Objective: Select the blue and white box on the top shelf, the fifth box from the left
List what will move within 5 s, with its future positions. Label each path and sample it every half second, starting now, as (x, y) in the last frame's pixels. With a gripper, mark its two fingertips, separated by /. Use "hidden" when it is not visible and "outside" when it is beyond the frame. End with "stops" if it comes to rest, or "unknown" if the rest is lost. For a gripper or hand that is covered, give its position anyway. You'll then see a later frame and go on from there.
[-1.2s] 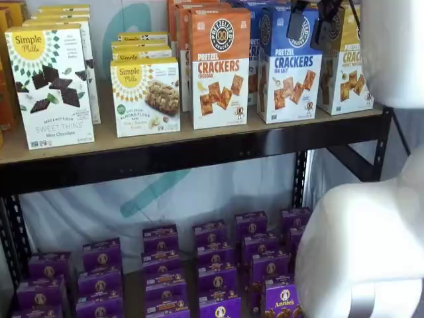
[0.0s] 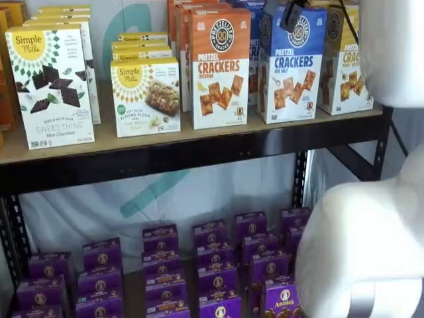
gripper: (270, 13)/(287, 30) (269, 3)/(281, 18) (270, 5)/(280, 22) (272, 10)/(284, 29) (277, 14)/(291, 33) (282, 18)/(296, 37) (285, 24)/(297, 41) (287, 31)/(296, 45) (288, 33)/(296, 46) (289, 33)/(297, 46) (291, 30)/(299, 42)

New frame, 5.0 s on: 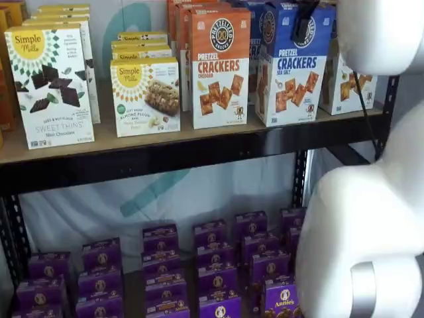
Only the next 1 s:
blue and white pretzel crackers box: (295, 64) (303, 74) (313, 95)
gripper: (291, 30)/(299, 42) (299, 39)/(308, 52) (309, 57)/(319, 72)

